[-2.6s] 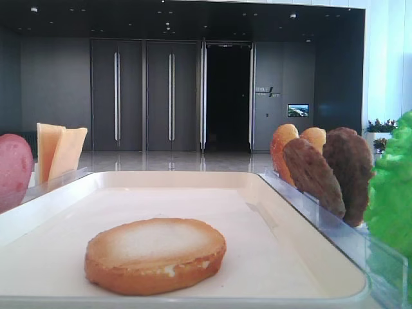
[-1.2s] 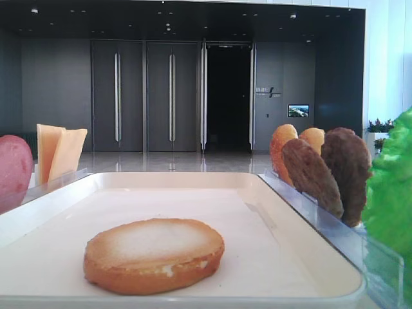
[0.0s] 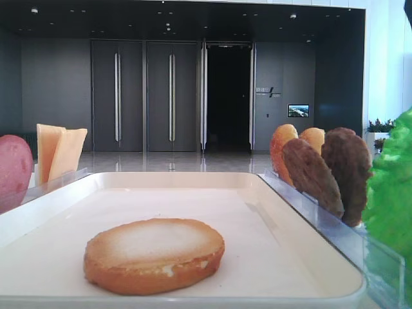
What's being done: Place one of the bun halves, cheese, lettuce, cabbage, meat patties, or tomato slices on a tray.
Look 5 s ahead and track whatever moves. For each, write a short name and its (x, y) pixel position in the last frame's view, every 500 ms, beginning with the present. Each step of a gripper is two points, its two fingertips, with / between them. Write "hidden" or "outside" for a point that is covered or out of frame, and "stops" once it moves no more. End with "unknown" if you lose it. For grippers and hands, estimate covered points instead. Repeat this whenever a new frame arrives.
green lettuce leaf: (396, 193) (395, 189) (395, 173) (388, 71) (376, 31) (371, 25) (335, 11) (298, 22) (108, 34) (71, 69) (75, 108)
robot's right gripper: outside outside outside outside outside outside outside outside outside outside (110, 19)/(115, 26)

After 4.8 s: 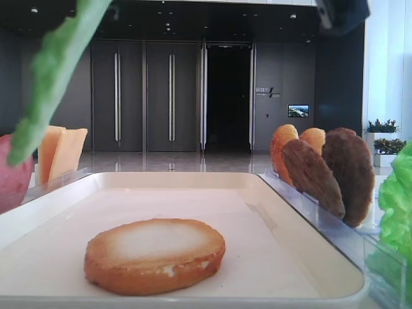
green lettuce leaf: (58, 76) (108, 171) (113, 168) (119, 165) (124, 162) (123, 192) (125, 203) (140, 217) (151, 237) (153, 243) (153, 243)
robot's right gripper: outside (132, 101)/(137, 107) (176, 128)/(180, 133) (158, 101)/(161, 106) (154, 110)/(157, 115) (150, 139)/(153, 144) (160, 154)/(163, 158) (154, 145)/(181, 181) (180, 139)/(212, 172) (241, 52)/(273, 84) outside

